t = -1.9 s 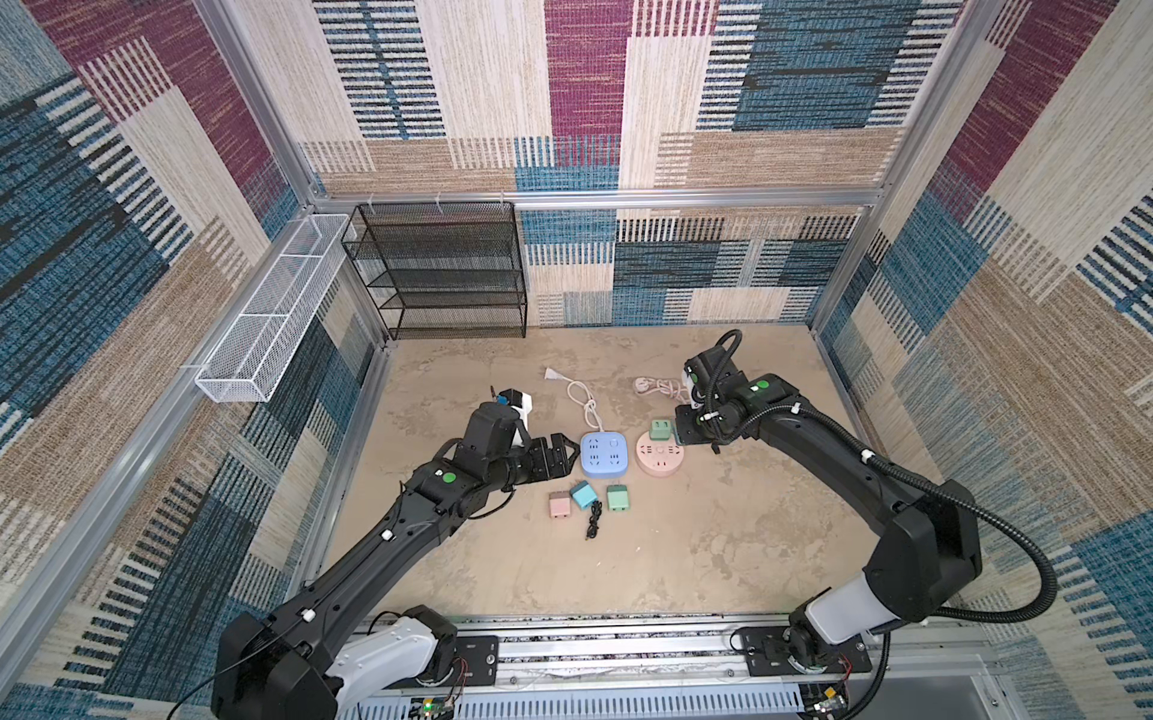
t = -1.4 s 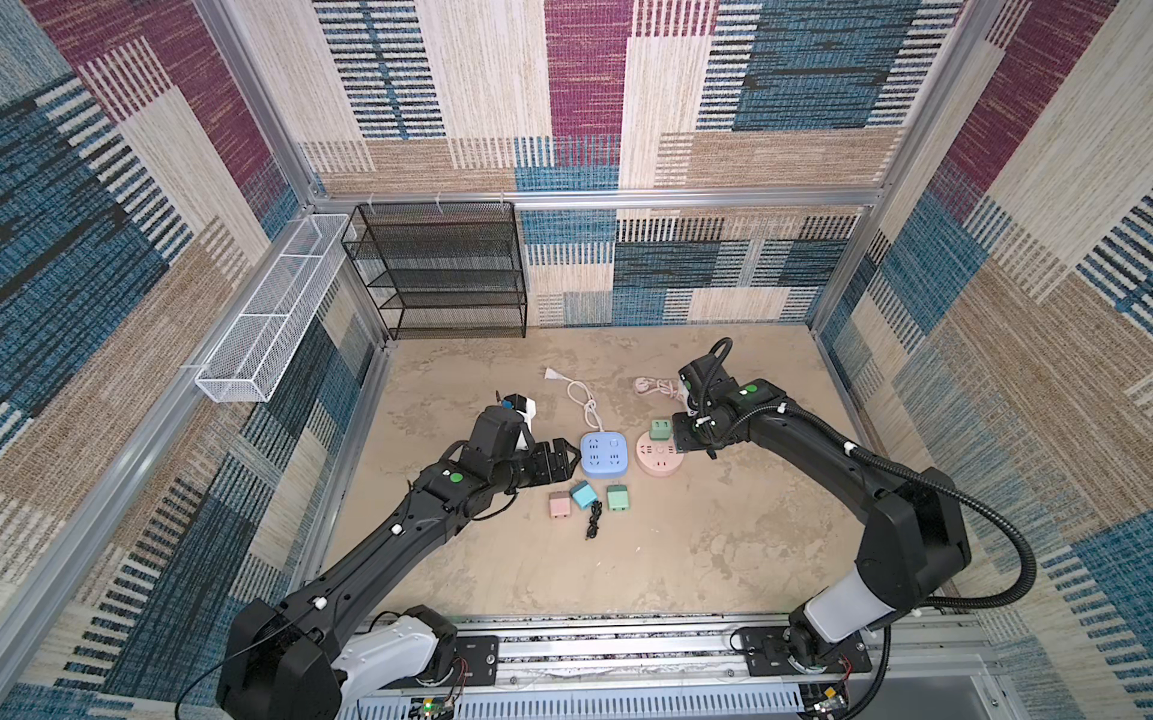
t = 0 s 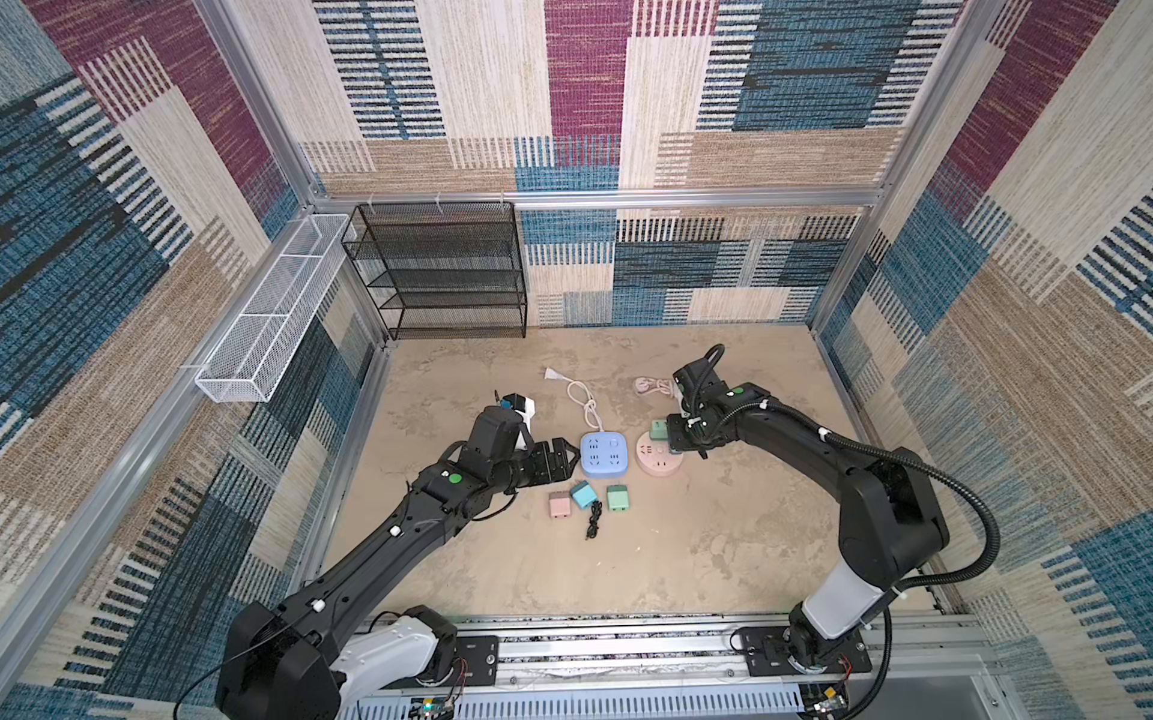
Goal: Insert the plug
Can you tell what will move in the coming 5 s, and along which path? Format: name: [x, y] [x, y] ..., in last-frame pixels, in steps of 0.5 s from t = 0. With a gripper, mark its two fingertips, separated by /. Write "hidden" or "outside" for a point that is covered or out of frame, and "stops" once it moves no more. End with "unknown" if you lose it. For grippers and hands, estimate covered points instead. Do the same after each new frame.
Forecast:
robot's right gripper: [674, 440]/[685, 440] [673, 442]/[684, 442] [673, 440]/[684, 440] [672, 441]/[683, 441] [670, 443]/[681, 443] [669, 446]/[680, 446] [668, 445]/[679, 445] [665, 441]/[679, 441] [665, 439]/[685, 439] [637, 446]/[657, 444] [610, 484]/[632, 481]

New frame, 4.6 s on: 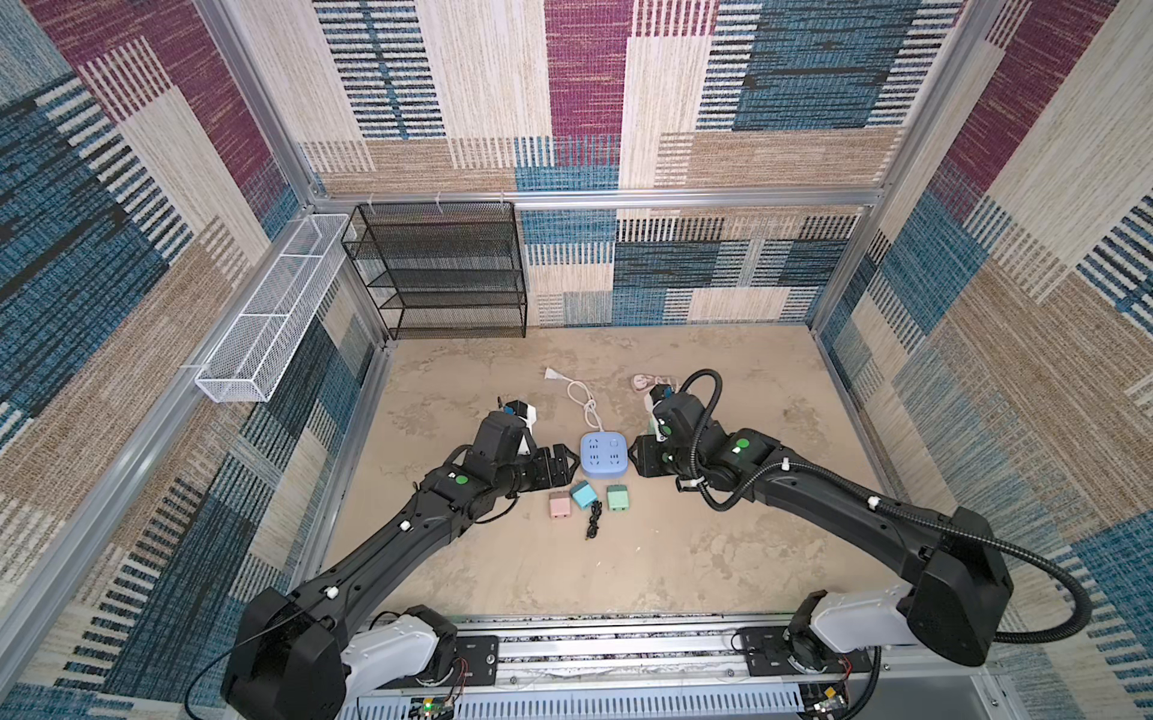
green plug adapter: [618, 499] [618, 499] hidden hidden hidden hidden hidden hidden [609, 477] stops
robot's left gripper: [542, 468]/[579, 461] [537, 479]/[574, 471] [538, 480]/[575, 471] [539, 479]/[576, 470] [540, 480]/[576, 471] [541, 481]/[576, 472] [535, 477]/[570, 469] [537, 478]/[571, 470] [552, 484]/[582, 477] [565, 480]/[591, 472] [564, 479]/[590, 471]
robot's right gripper: [630, 452]/[650, 450] [607, 487]/[629, 484] [605, 496]/[629, 492] [608, 502]/[630, 499] [610, 506]/[630, 502] [612, 505]/[630, 500] [615, 489]/[633, 481] [606, 487]/[623, 477] [604, 491]/[619, 479] [597, 491]/[611, 478] [593, 491]/[606, 477]

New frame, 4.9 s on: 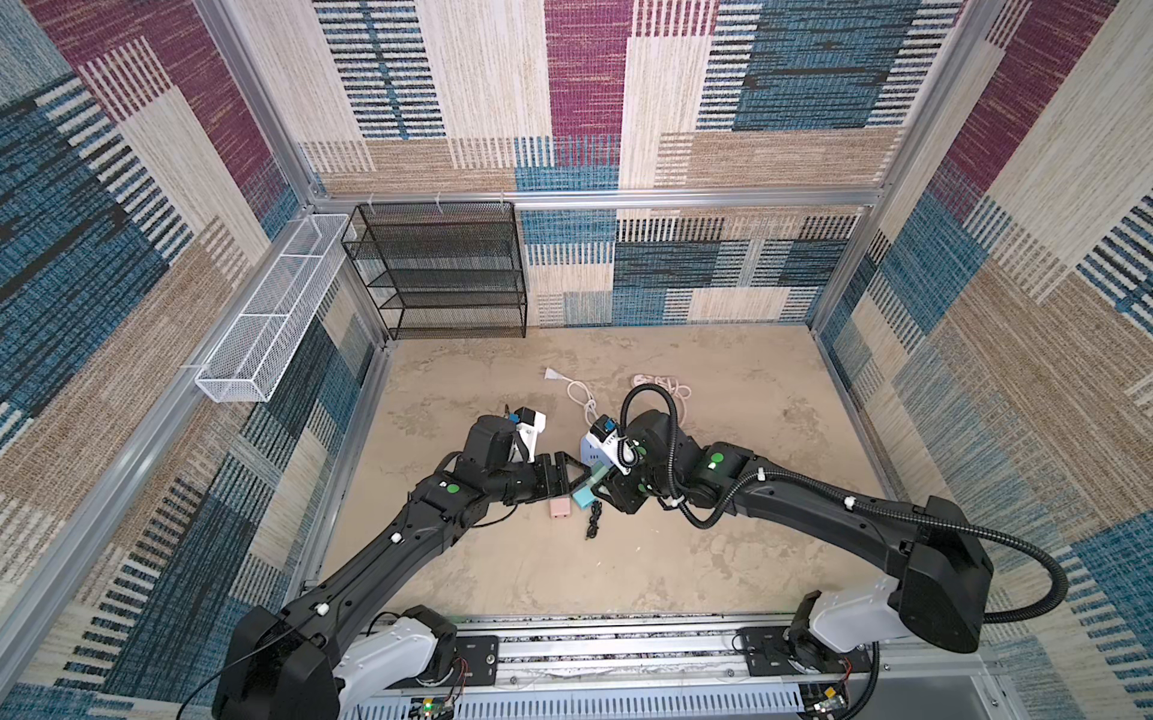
green plug adapter: [600, 475] [600, 475] [599, 476] [596, 477] [592, 477] [588, 472] [571, 433] [575, 415] [587, 410] [606, 408] [611, 403]
robot's left gripper: [564, 480]/[590, 472] [567, 478]/[592, 470] [574, 480]/[596, 472] [582, 481]/[596, 474] [585, 479]/[594, 475] [576, 478]/[584, 473] [562, 434]/[568, 427] [566, 419]/[571, 411] [578, 412]/[582, 406] [597, 412]/[600, 405] [605, 410]/[607, 404]
robot's right gripper: [593, 491]/[606, 477] [593, 492]/[606, 478] [593, 492]/[605, 477] [590, 495]/[601, 480] [586, 489]/[599, 474] [585, 480]/[604, 462] [598, 436]/[624, 428] [604, 420]/[620, 419] [617, 419]/[625, 422] [610, 416]/[614, 419] [608, 410]/[610, 414]

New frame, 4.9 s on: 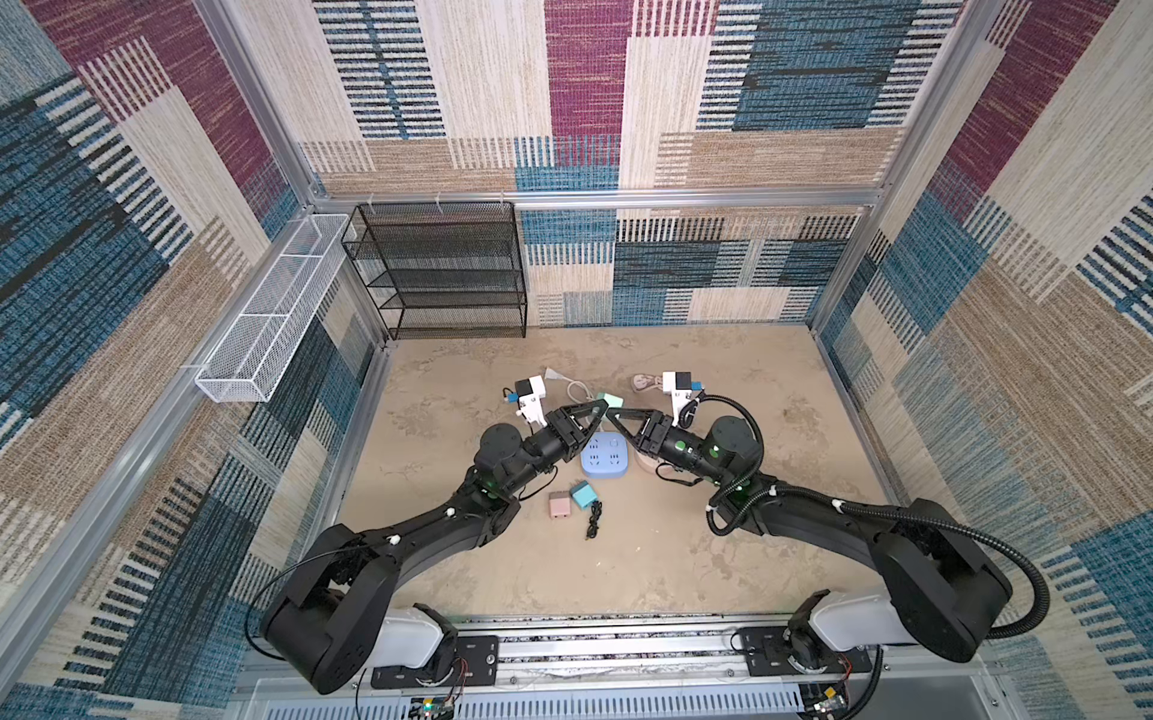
green plug adapter: [611, 403] [611, 403] [612, 409] [632, 403] [643, 413] [643, 425] hidden hidden hidden hidden hidden
robot's left gripper: [604, 410]/[606, 404] [604, 408]/[605, 402] [590, 431]/[606, 411] [529, 449]/[573, 442] [520, 458]/[566, 453] [517, 462]/[563, 457] [514, 464]/[558, 460] [514, 465]/[557, 461] stops
robot's right gripper: [608, 412]/[610, 416] [609, 408]/[610, 410] [607, 407]/[611, 410] [630, 412]/[640, 413] [642, 416]/[653, 416] [639, 430]/[651, 429] [634, 431]/[646, 430] [632, 440]/[643, 438] [649, 437]/[660, 436] stops

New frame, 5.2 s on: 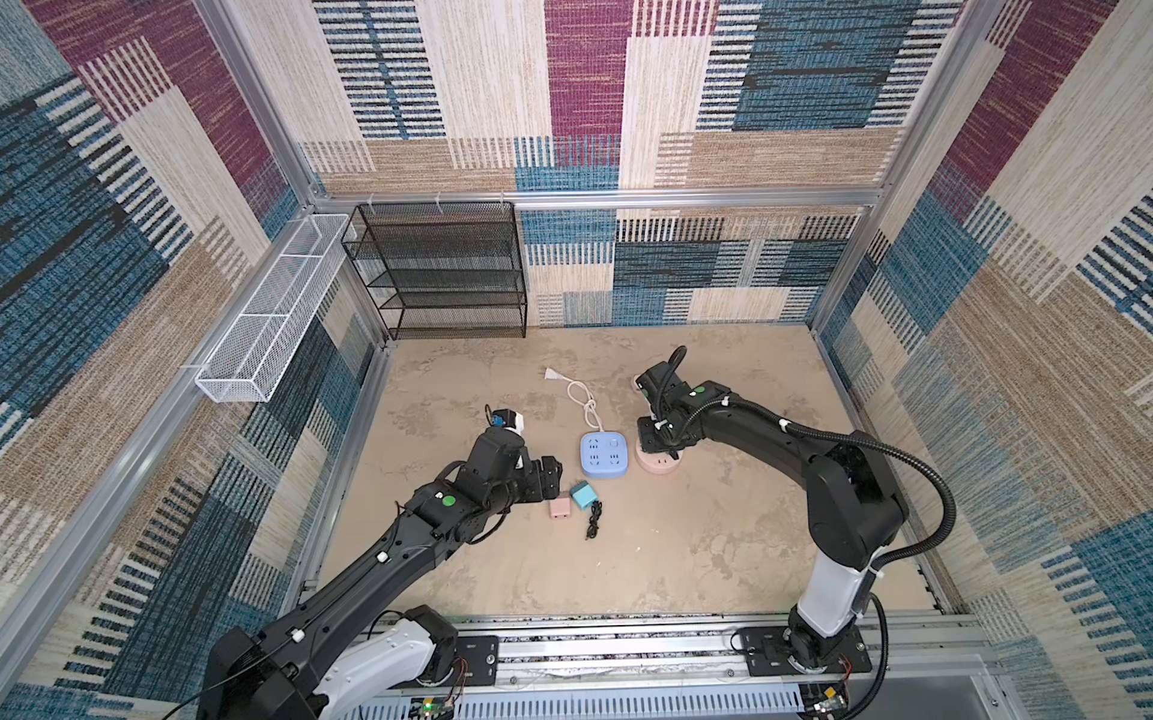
robot's right gripper: [649, 443]/[660, 441] [647, 443]/[658, 442] [646, 446]/[657, 444] [645, 448]/[656, 446] [645, 443]/[656, 441] [642, 434]/[662, 432] [611, 447]/[630, 443] [590, 493]/[611, 484] [585, 505]/[606, 493] [575, 505]/[595, 493] [576, 507]/[594, 495]

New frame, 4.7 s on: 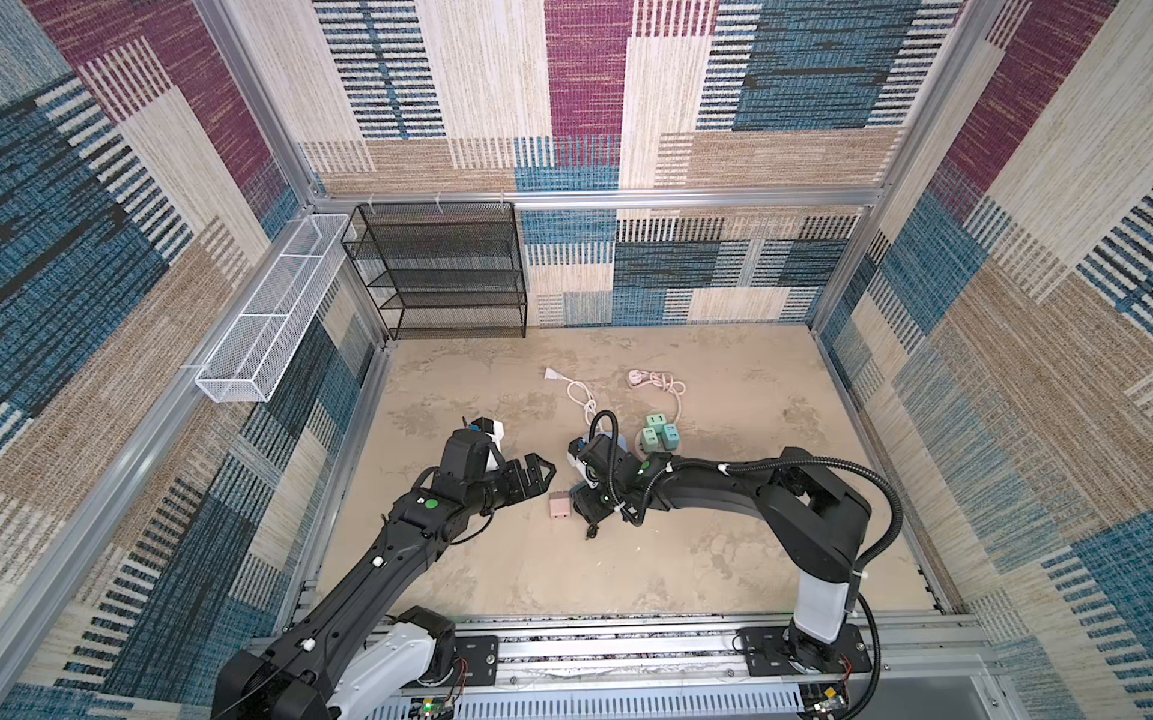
turquoise charger cube: hidden hidden hidden [594, 488] [593, 486] [591, 487] [590, 485] [595, 476] [600, 466] [603, 456] [603, 449]
short black cable: [593, 520] [599, 520] [605, 520] [610, 520] [610, 520] [607, 520] [607, 518] [613, 508] [619, 499] [623, 480] [623, 464]
robot's left gripper: [517, 484]/[554, 469] [517, 486]/[554, 471] [517, 490]/[552, 475] [542, 493]/[571, 480] [562, 488]/[581, 478] [572, 489]/[584, 481] [577, 489]/[586, 483] [579, 489]/[587, 484] [588, 468]/[593, 461] [590, 462]/[592, 453] [592, 453]/[592, 443]
robot's right gripper: [576, 508]/[595, 496] [577, 506]/[593, 495] [588, 507]/[602, 497] [590, 501]/[604, 489] [590, 501]/[603, 488] [585, 501]/[597, 488] [581, 500]/[594, 487] [582, 502]/[596, 487] [592, 482]/[613, 458] [607, 463]/[626, 434] [600, 466]/[617, 436]

